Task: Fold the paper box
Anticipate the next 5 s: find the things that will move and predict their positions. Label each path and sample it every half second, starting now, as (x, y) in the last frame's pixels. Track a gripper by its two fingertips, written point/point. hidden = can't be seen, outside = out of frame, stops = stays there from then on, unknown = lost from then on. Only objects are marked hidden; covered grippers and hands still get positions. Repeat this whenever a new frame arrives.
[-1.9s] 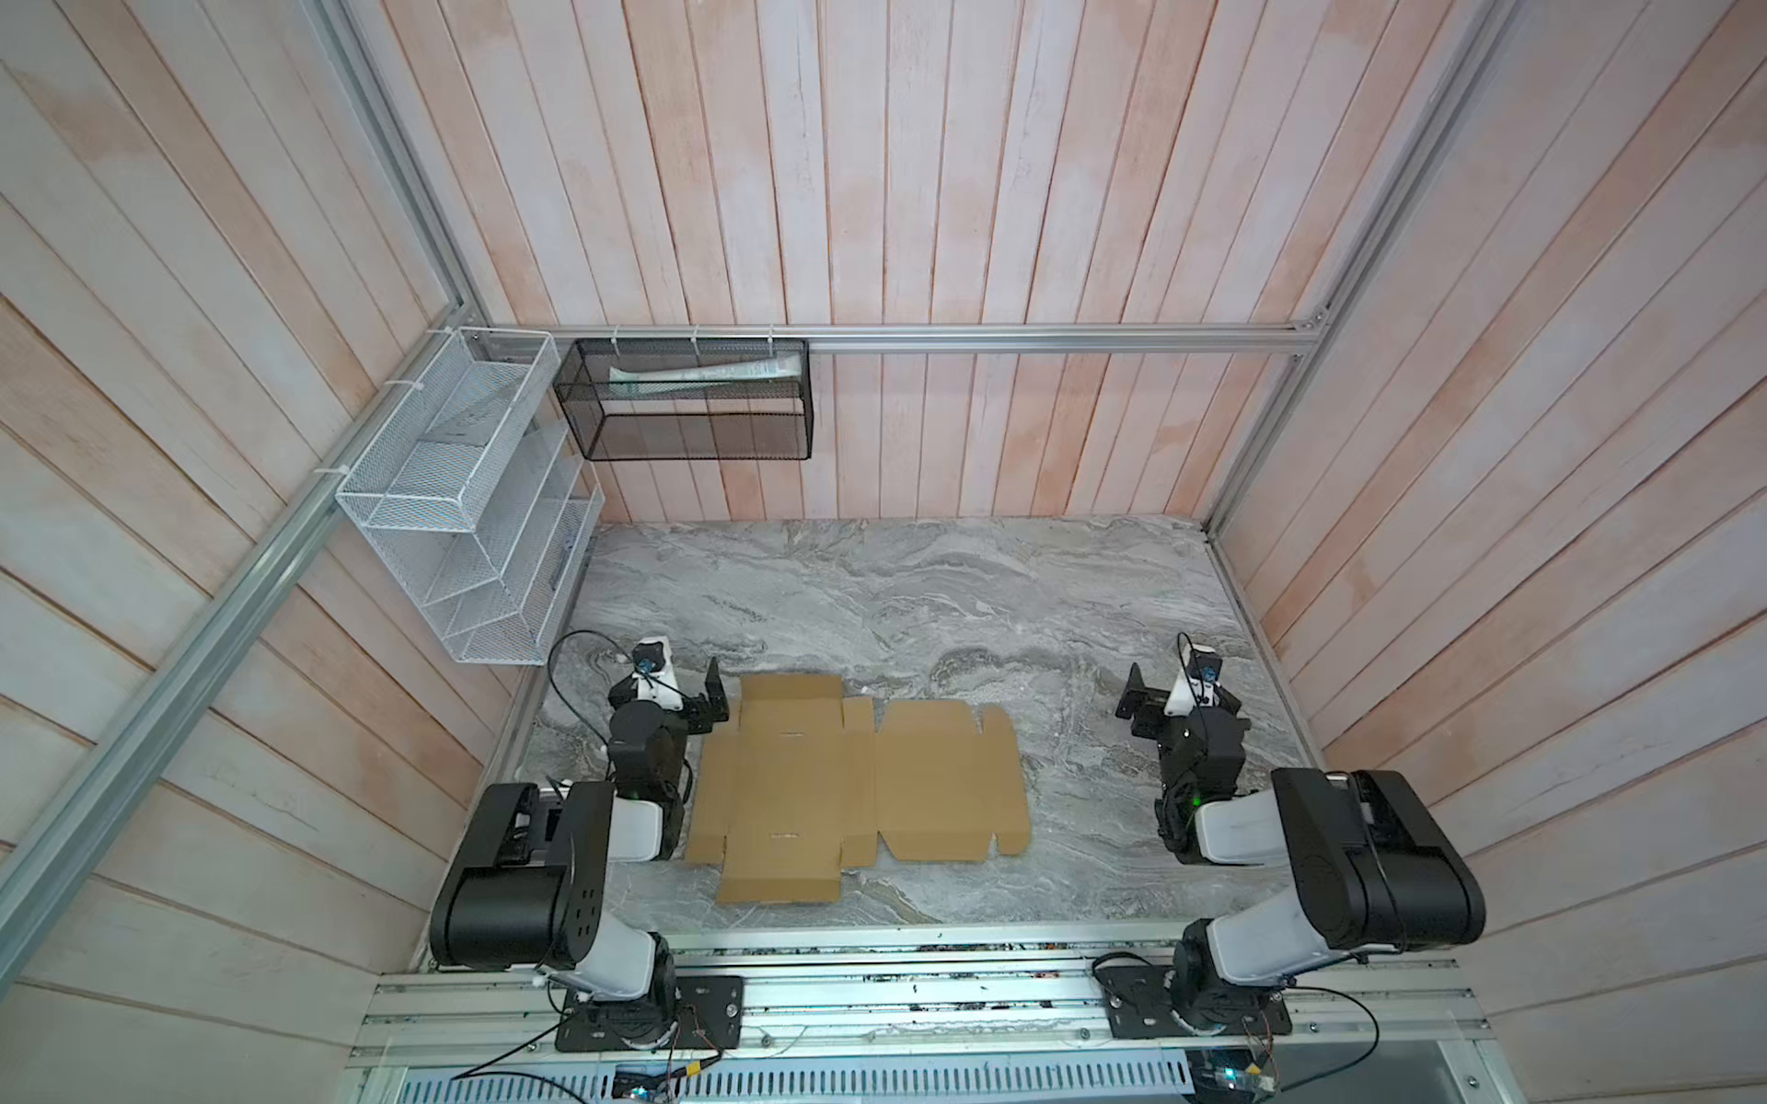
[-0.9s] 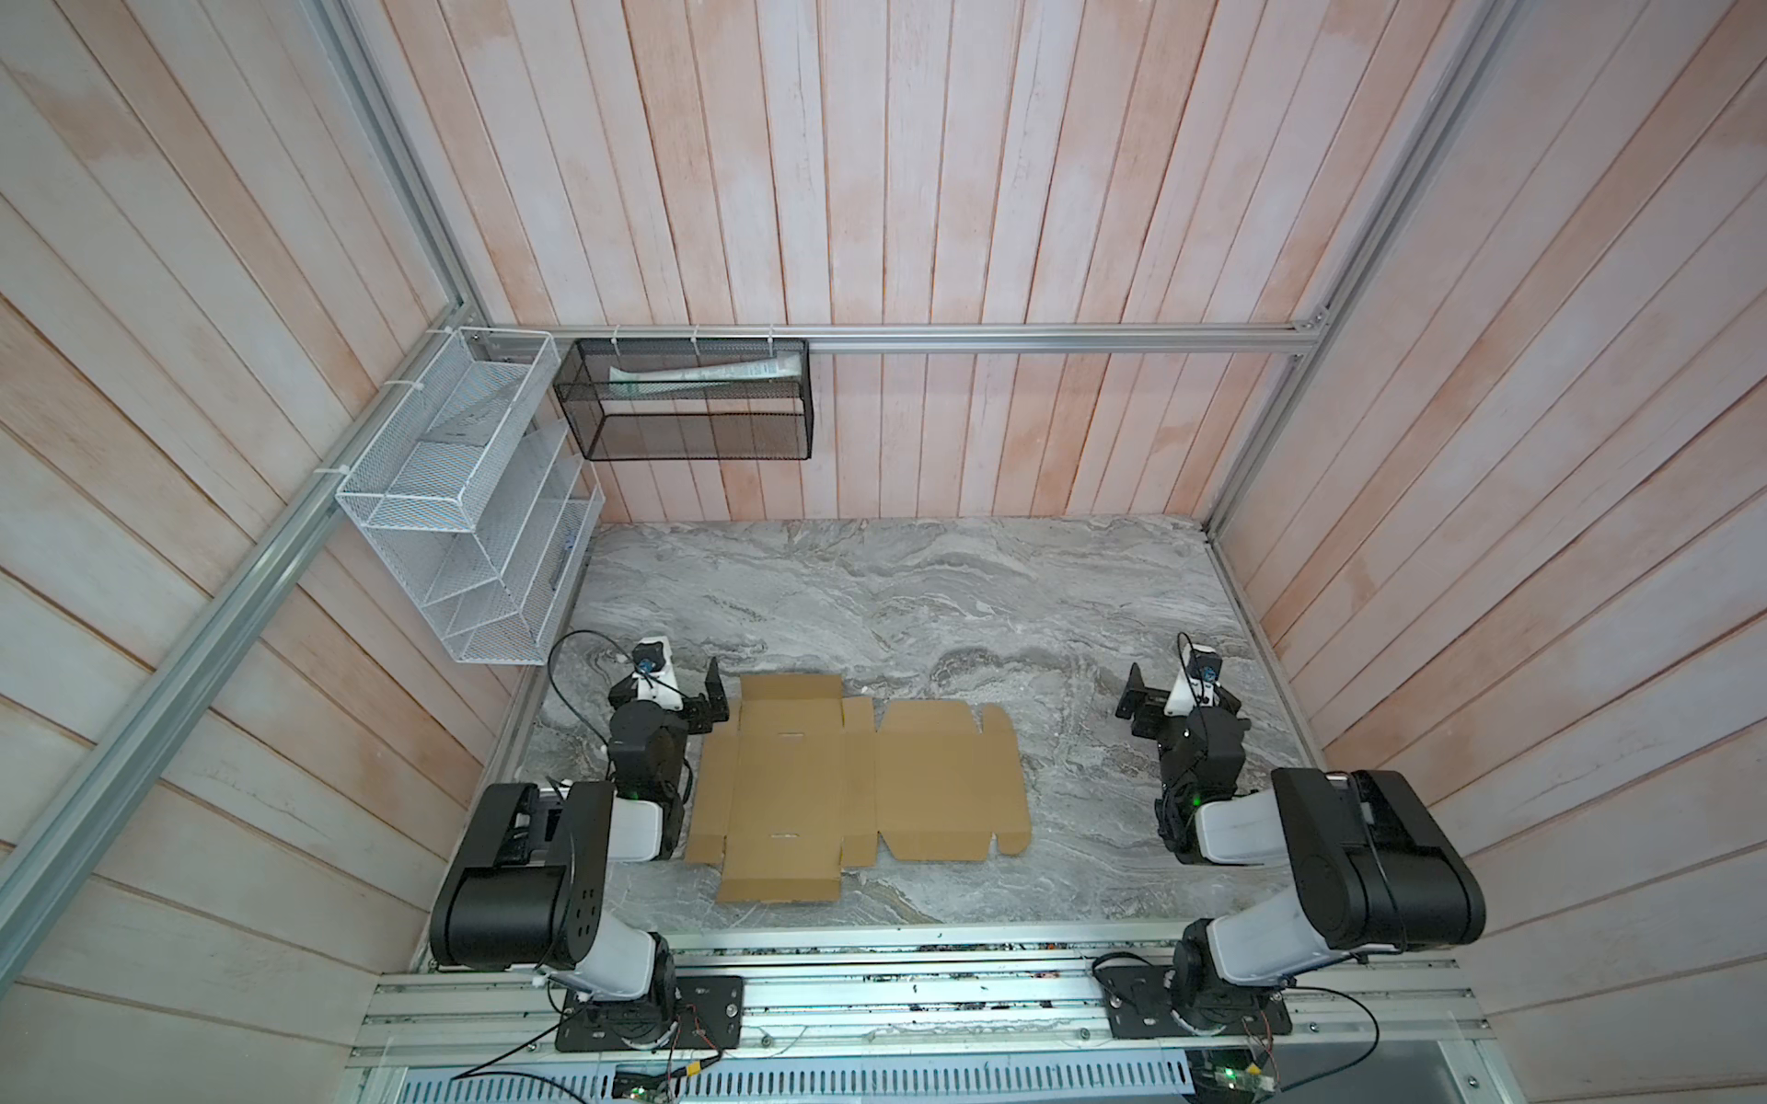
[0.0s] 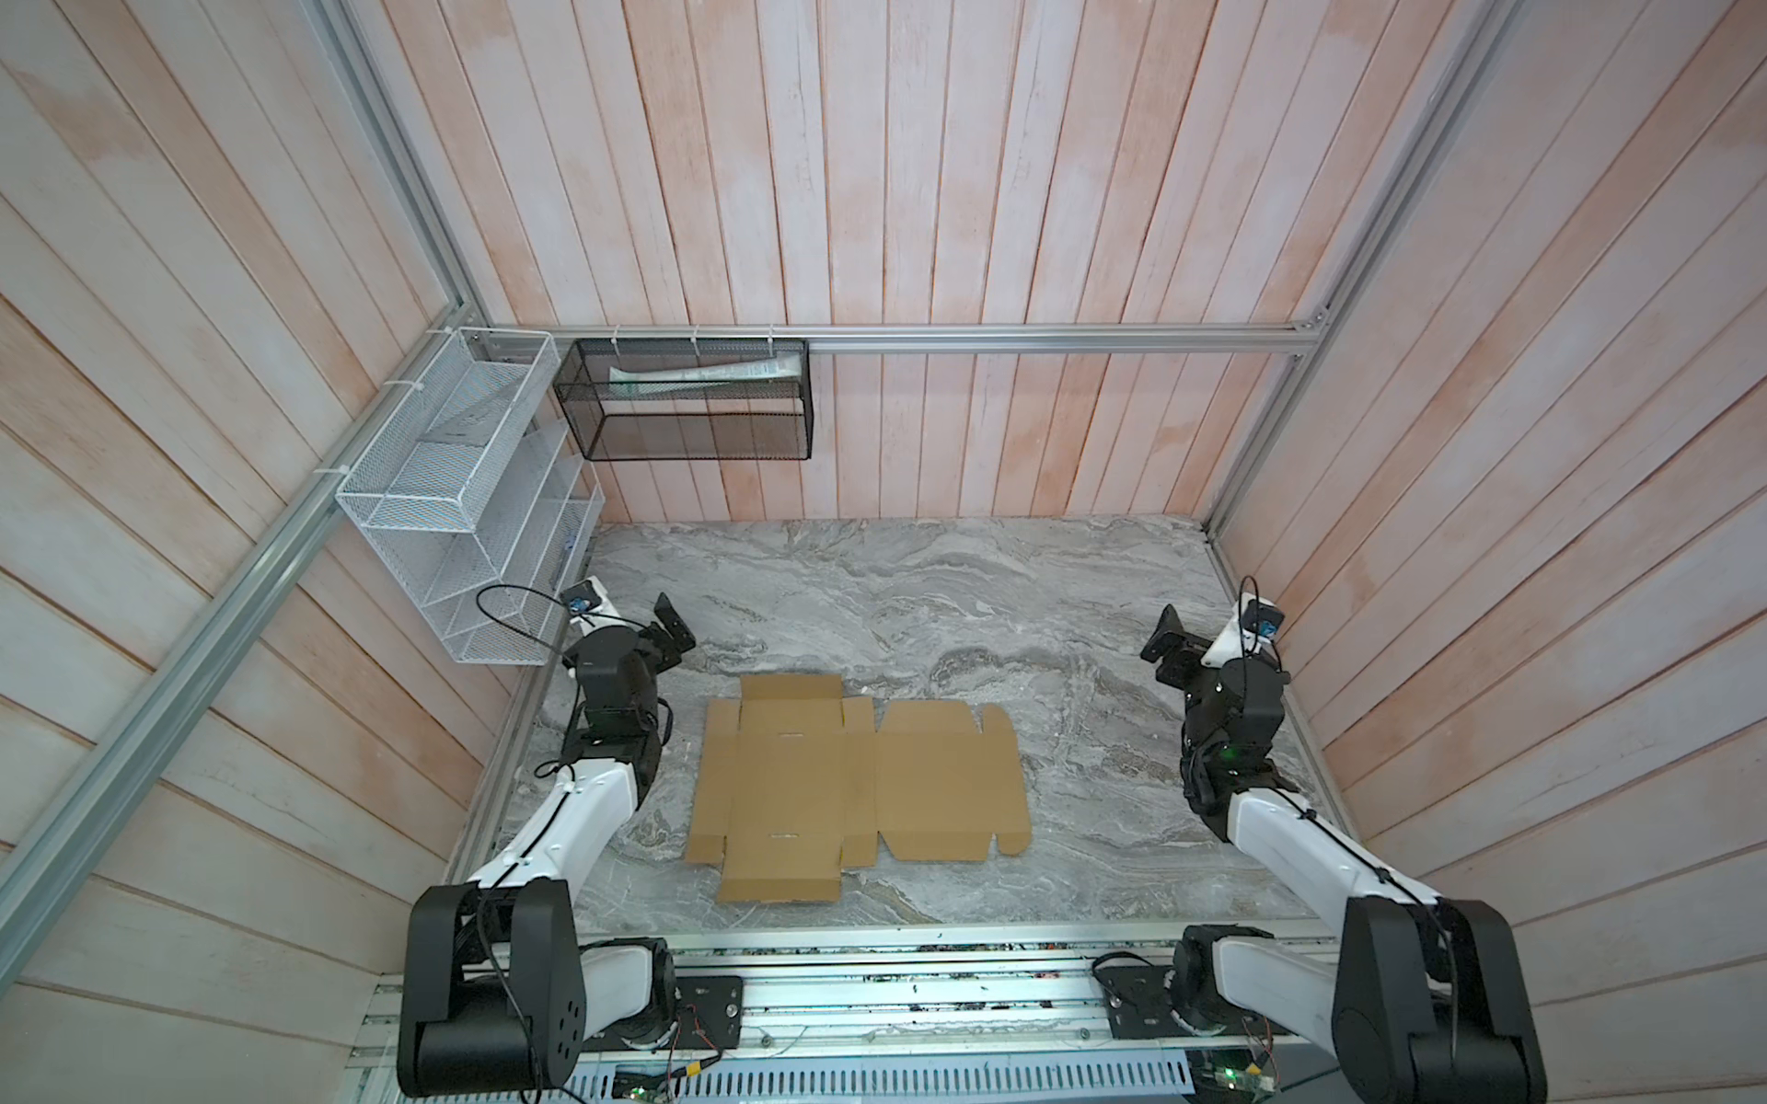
brown cardboard box blank: (845, 787) (845, 787) (845, 787) (845, 787) (846, 785) (854, 774) (878, 746) (885, 742) stops
robot's left gripper: (599, 630)/(663, 598) (653, 648)/(712, 617) (717, 672)/(776, 650) (746, 714)/(761, 708) (753, 753)/(753, 753) (757, 750)/(758, 749) (795, 756)/(795, 756) (817, 766)/(817, 766) (808, 736)/(809, 736) (792, 739)/(793, 738) (819, 780)/(820, 780)
robot's right gripper: (1172, 606)/(1239, 630) (1093, 632)/(1153, 654) (1008, 700)/(1040, 708) (966, 765)/(977, 767) (955, 785)/(960, 787) (959, 758)/(959, 758) (956, 674)/(956, 674) (952, 647)/(962, 648) (901, 729)/(909, 729) (895, 750)/(900, 751) (915, 706)/(919, 706)

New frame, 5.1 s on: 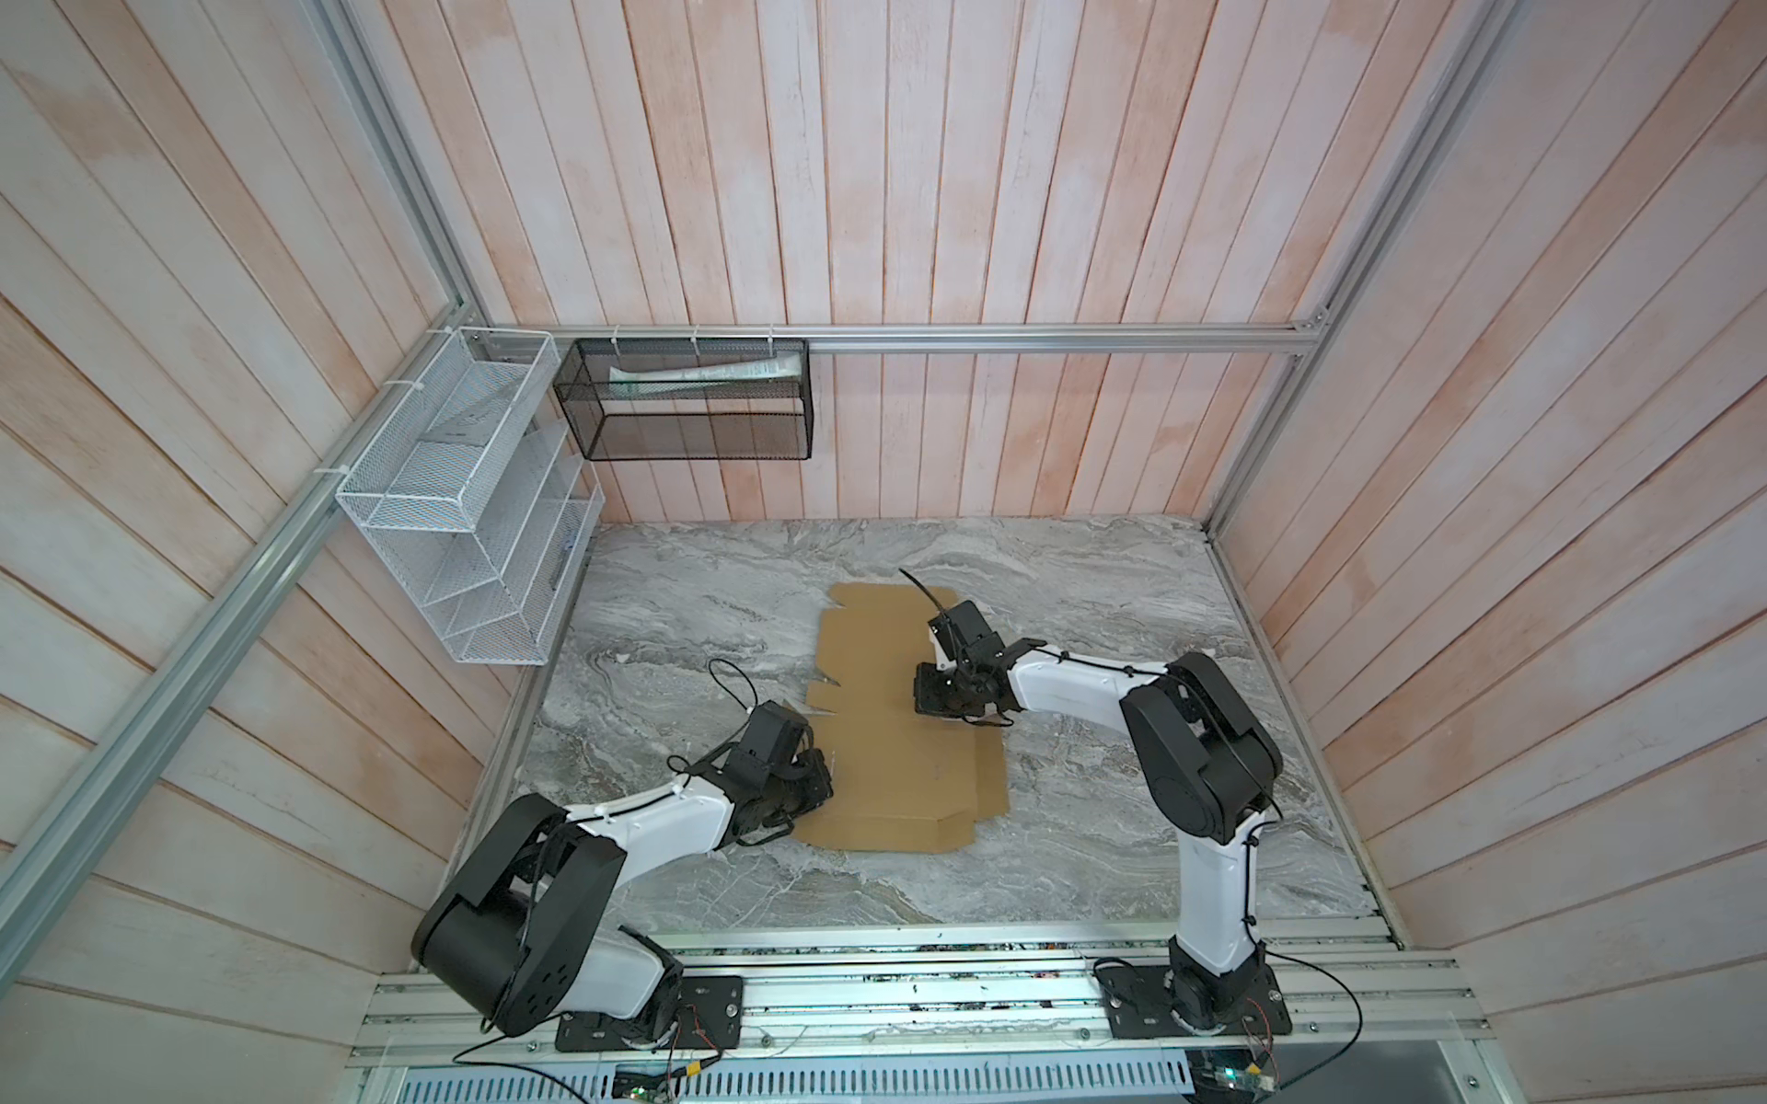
brown cardboard box blank: (894, 731) (891, 731) (887, 731) (886, 731) (882, 714) (885, 703) stops
robot's left gripper: (826, 786)/(827, 786) (824, 680)/(825, 679) (845, 629)/(846, 628) (846, 647)/(846, 646) (825, 674)/(825, 673) (827, 717)/(827, 716) (797, 648)/(797, 647) (789, 672)/(789, 671) (784, 704)/(784, 704) (819, 745)/(820, 745) (821, 722)/(822, 721)
robot's right gripper: (917, 694)/(921, 695) (927, 671)/(936, 671) (932, 784)/(938, 785) (955, 782)/(956, 782) (971, 730)/(971, 730) (980, 650)/(982, 651) (948, 708)/(950, 708) (940, 764)/(941, 764) (954, 756)/(955, 757) (990, 689)/(991, 689) (979, 648)/(984, 648)

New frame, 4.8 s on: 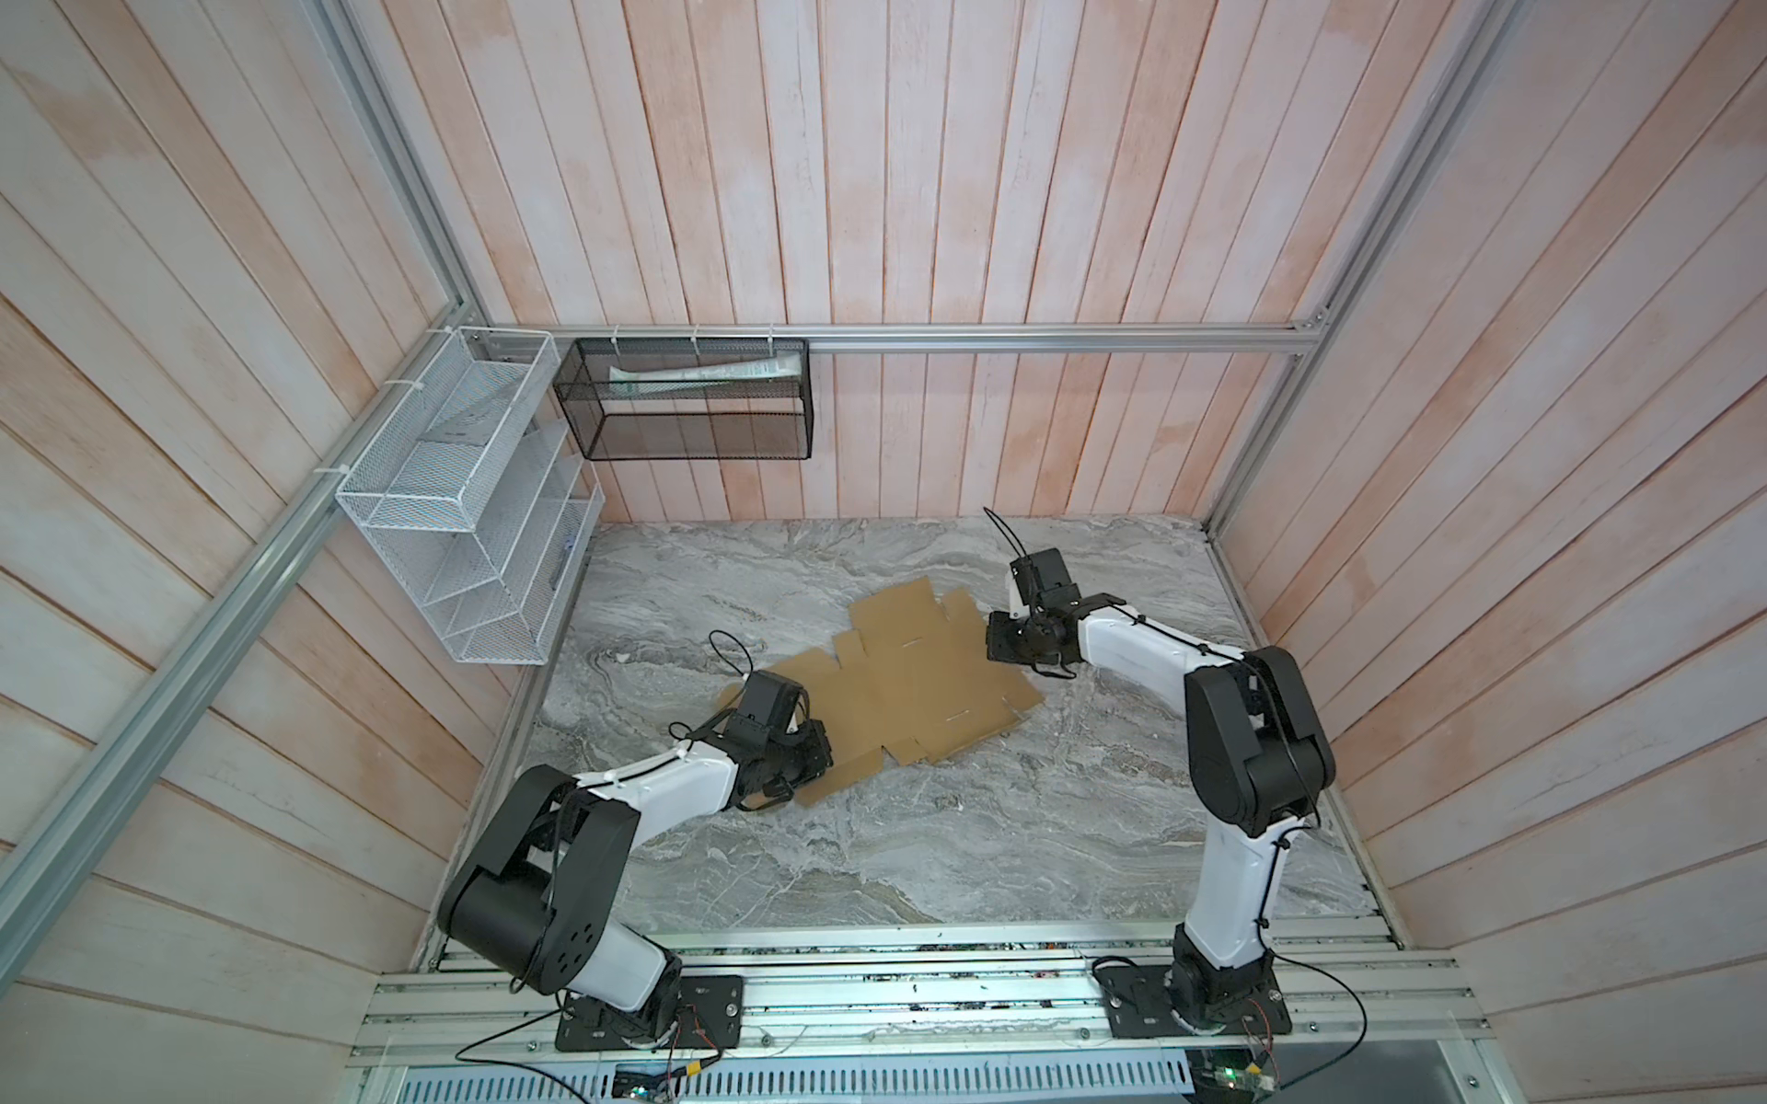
robot's left gripper: (829, 759)/(830, 758) (808, 703)/(809, 702) (807, 719)/(808, 718) (824, 746)/(824, 746) (859, 759)/(859, 759) (788, 647)/(817, 633) (797, 611)/(828, 608) (811, 611)/(837, 611) (827, 620)/(841, 621) (835, 624)/(836, 624) (822, 616)/(823, 616)
robot's right gripper: (993, 642)/(996, 643) (948, 709)/(952, 709) (961, 757)/(964, 758) (978, 724)/(981, 725) (968, 644)/(975, 645) (969, 670)/(984, 671) (971, 681)/(986, 683) (977, 677)/(992, 678) (975, 678)/(989, 679) (975, 673)/(990, 675) (967, 664)/(981, 669)

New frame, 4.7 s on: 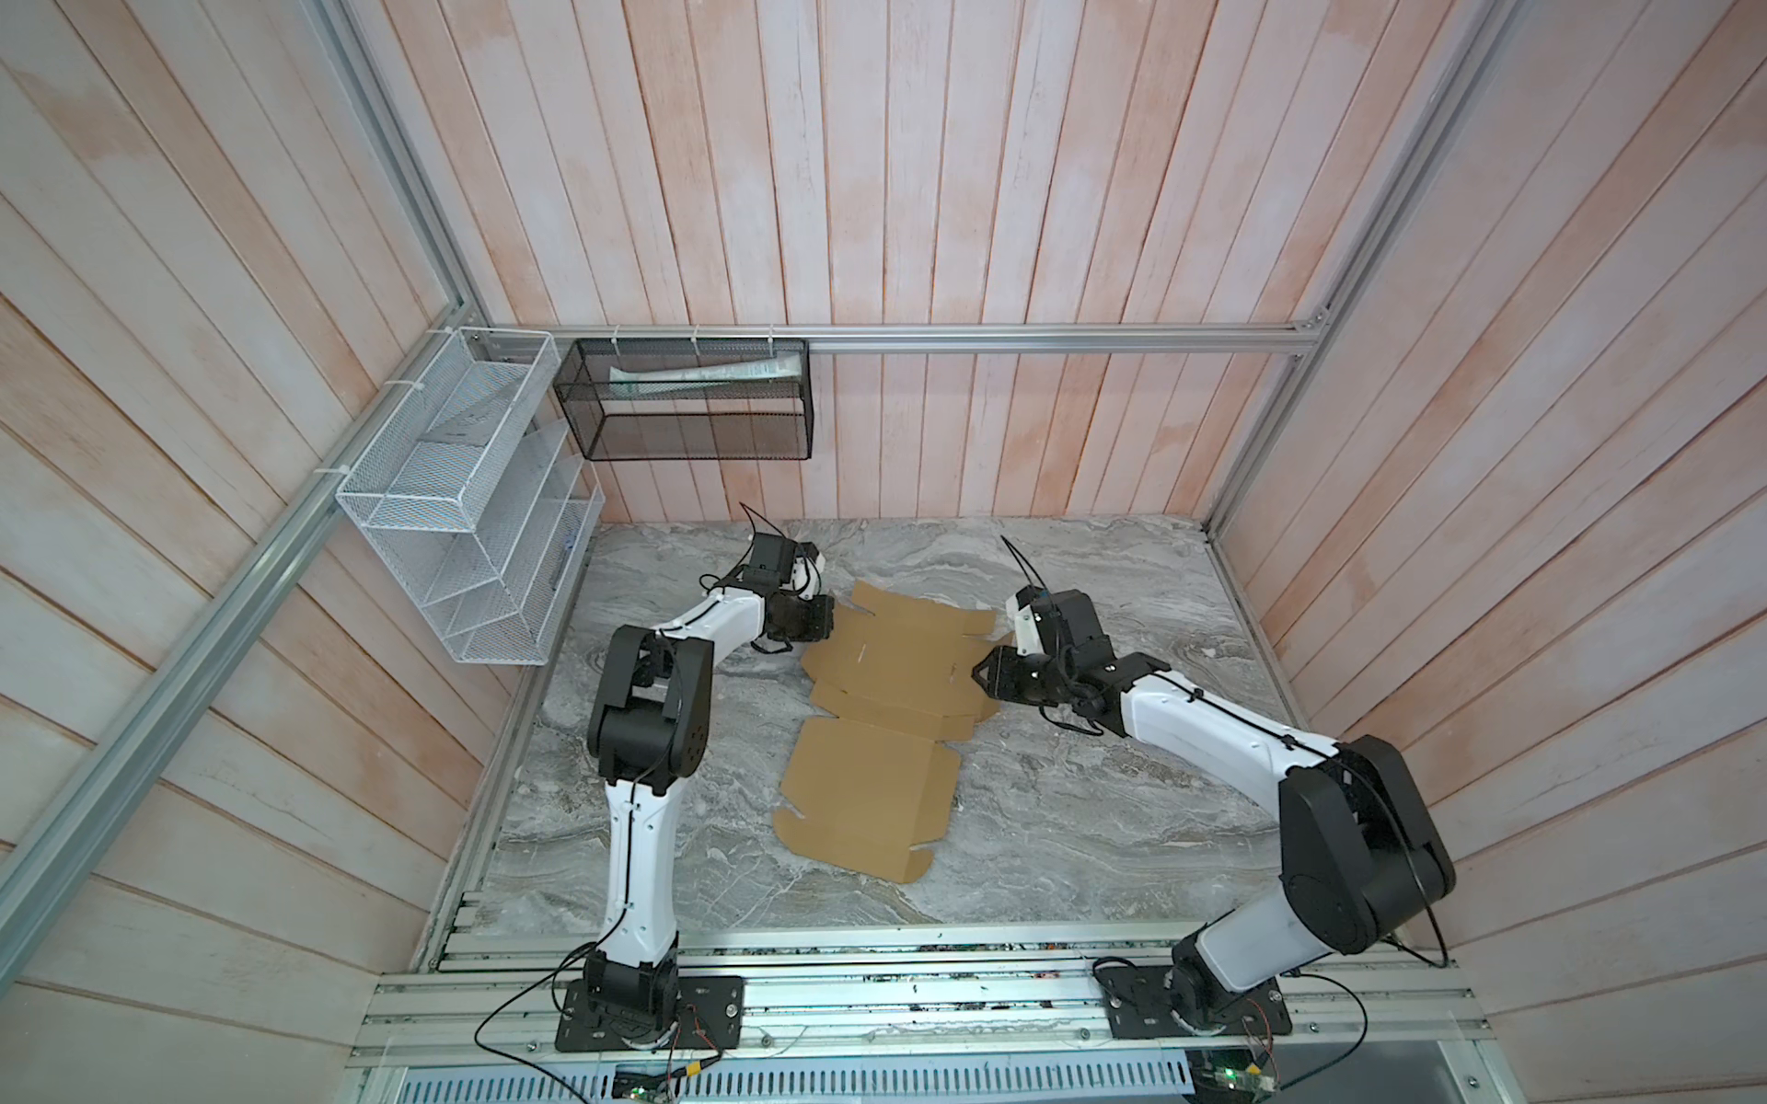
brown cardboard box blank: (889, 726) (885, 723) (881, 720) (889, 717) (895, 704) (909, 707) (911, 712) (911, 717) (913, 718) (929, 711) (933, 704)
robot's left gripper: (831, 625)/(832, 625) (808, 618)/(809, 618) (781, 642)/(782, 642) (788, 648)/(788, 648) (790, 651)/(791, 651) (809, 655)/(810, 655) (811, 656)/(811, 656) (814, 656)/(815, 657) (812, 657)/(812, 657) (791, 661)/(812, 666) (786, 701)/(809, 704)
robot's right gripper: (973, 670)/(988, 673) (941, 643)/(956, 650) (910, 611)/(929, 632) (892, 575)/(911, 606) (904, 551)/(918, 589) (898, 548)/(911, 586) (904, 578)/(913, 604) (904, 588)/(906, 595) (904, 588)/(904, 588) stops

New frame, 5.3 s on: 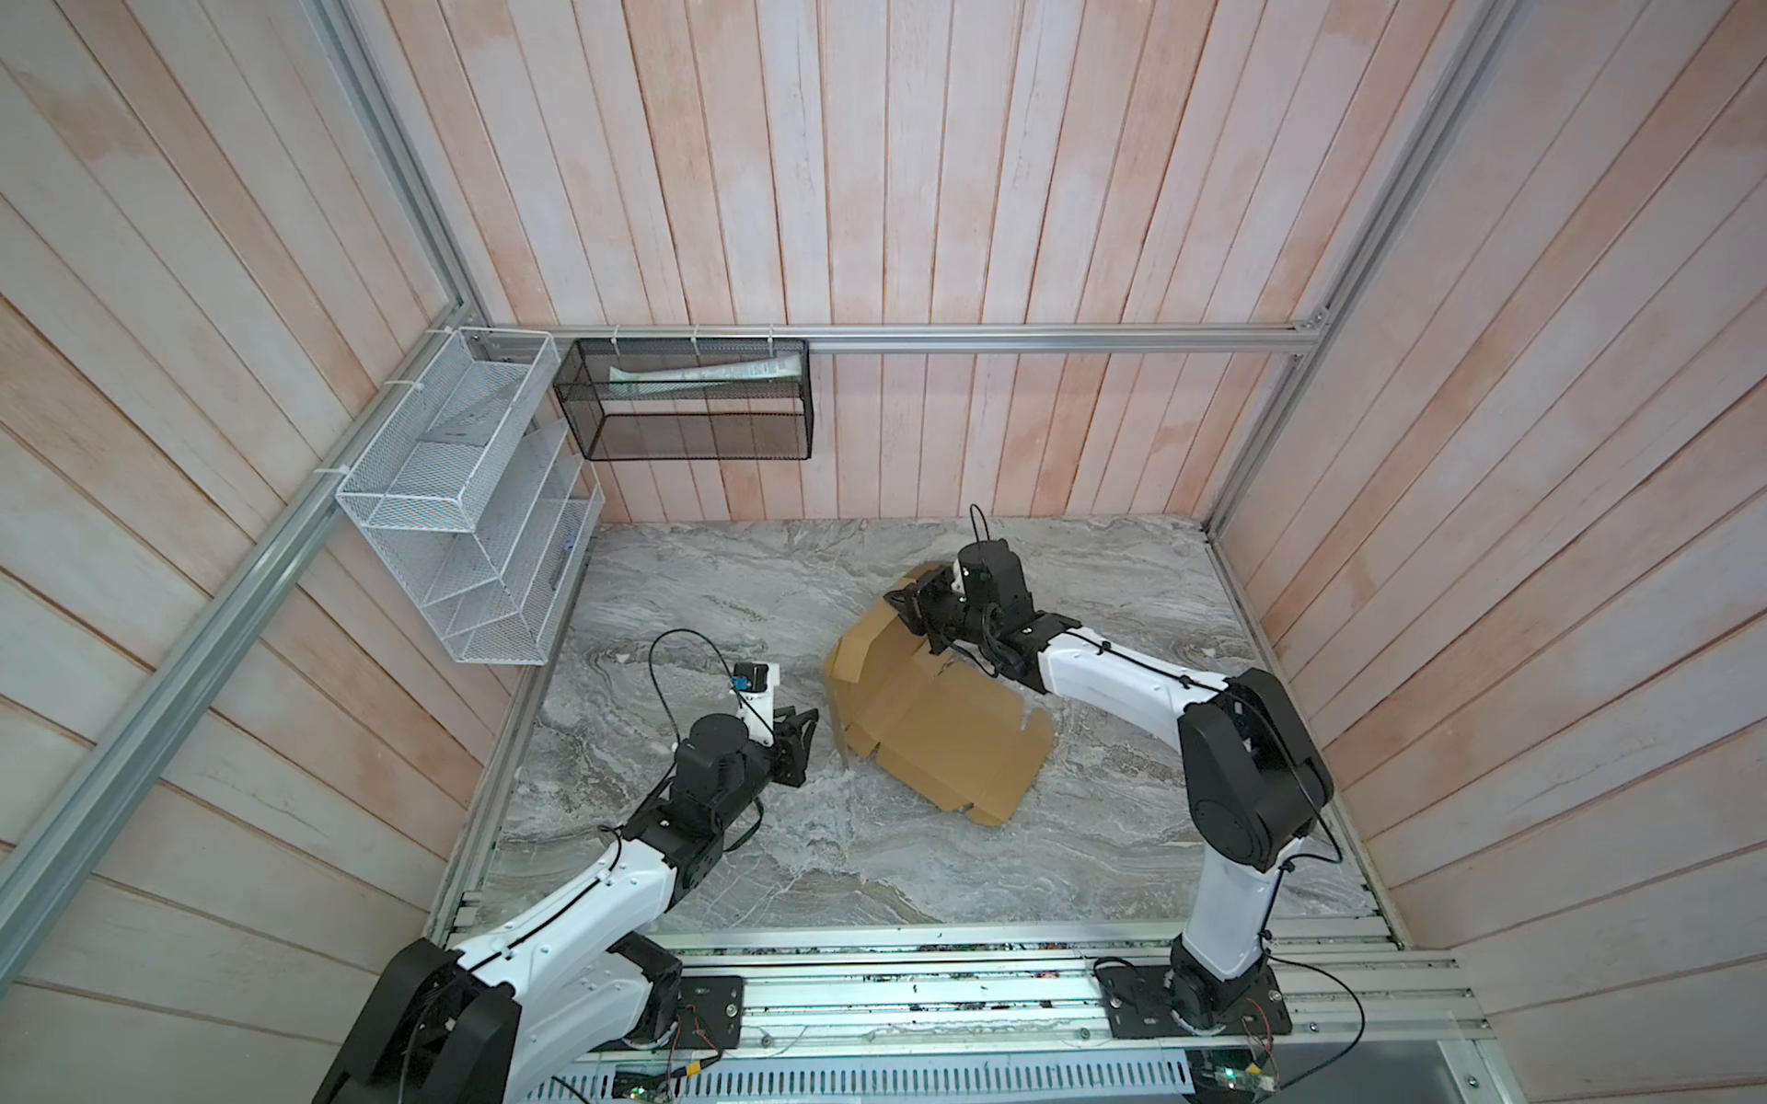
robot's left gripper: (796, 710)/(817, 714) (811, 711)/(830, 716) (811, 708)/(830, 713) (806, 715)/(826, 719) (803, 730)/(822, 733) (819, 736)/(840, 740) (833, 717)/(856, 720) (834, 718)/(860, 720) (816, 711)/(847, 710) stops
robot's right gripper: (887, 595)/(887, 596) (867, 601)/(867, 601) (853, 602)/(853, 602) (850, 617)/(850, 618) stops

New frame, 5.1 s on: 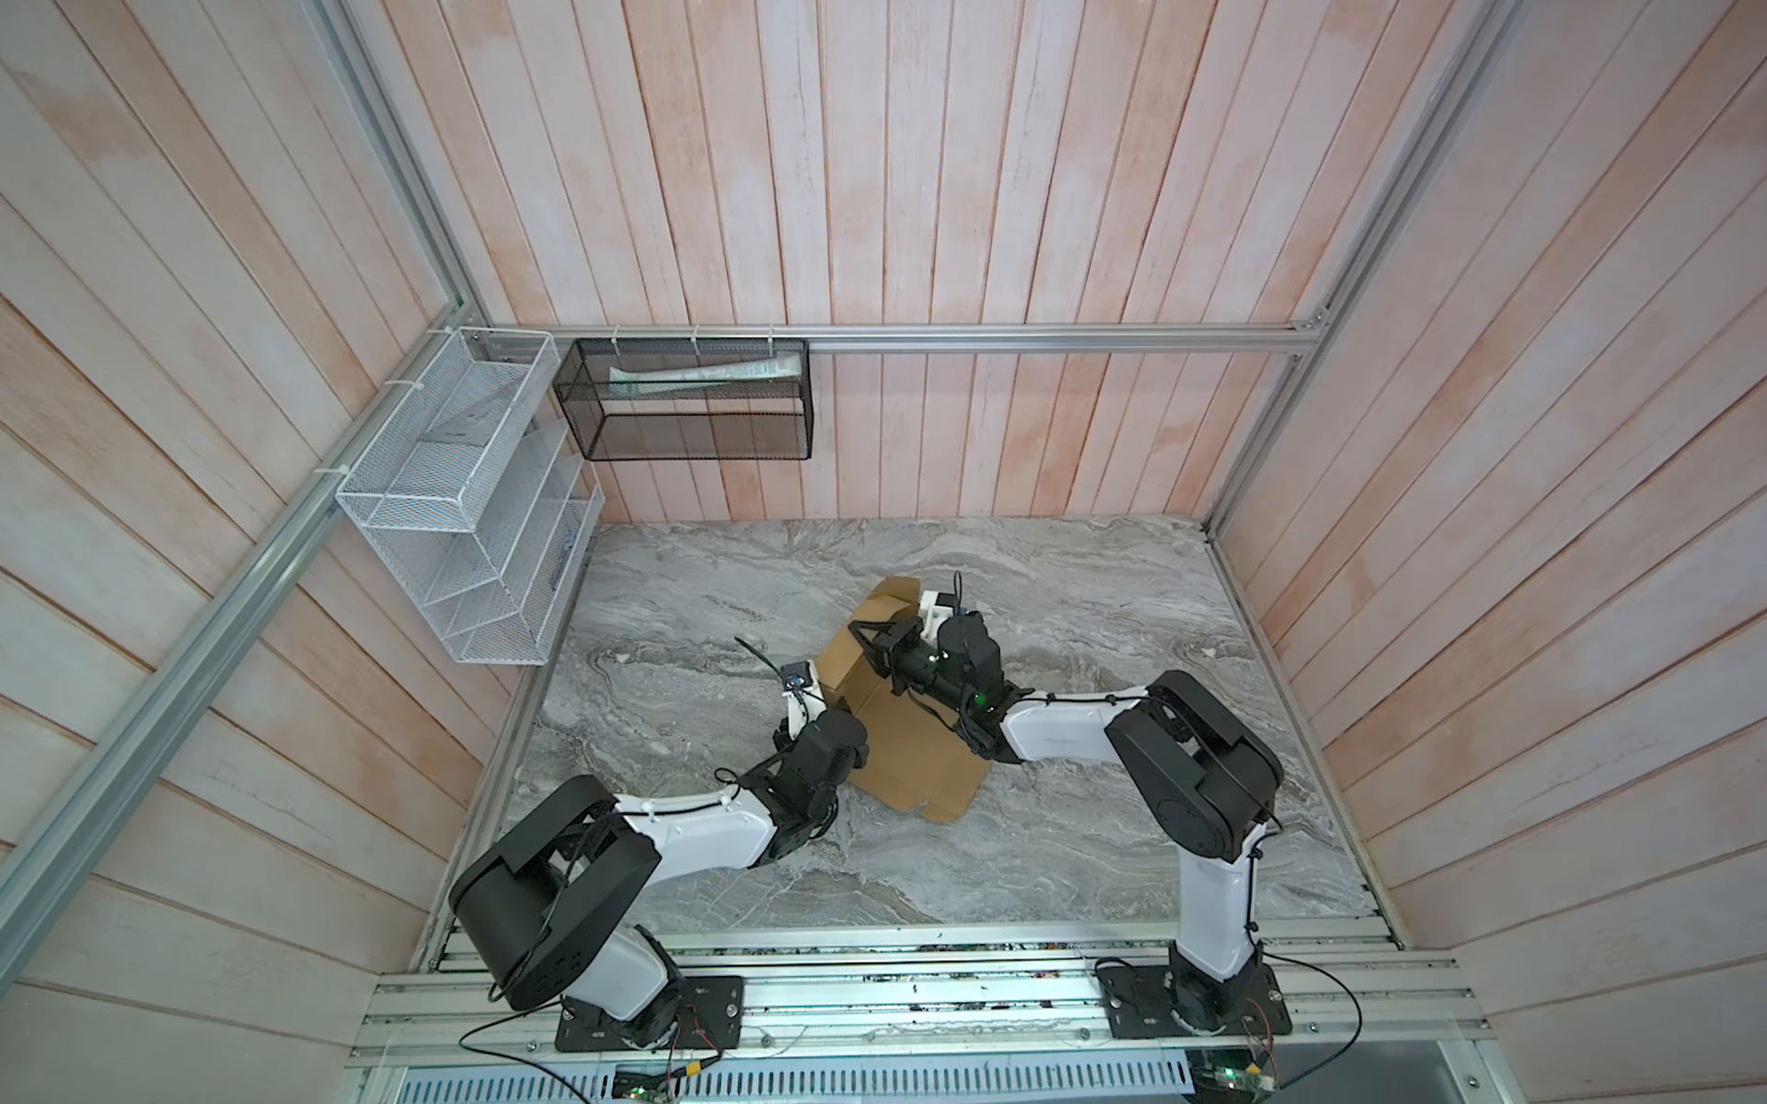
brown cardboard box blank: (906, 707) (908, 718) (904, 736) (901, 742) (895, 740) (887, 759) (886, 770) stops
robot's left gripper: (812, 707)/(843, 700) (812, 698)/(831, 693) (812, 693)/(819, 691) (813, 689)/(815, 688) (812, 677)/(814, 677) (818, 689)/(820, 689) (825, 695)/(826, 696) (822, 697)/(825, 698) stops
robot's right gripper: (849, 626)/(849, 626) (840, 633)/(841, 638) (839, 634)/(842, 646) (860, 638)/(867, 656) (887, 673)/(901, 690) (903, 643)/(919, 645) (879, 649)/(891, 649) (868, 647)/(879, 647) stops

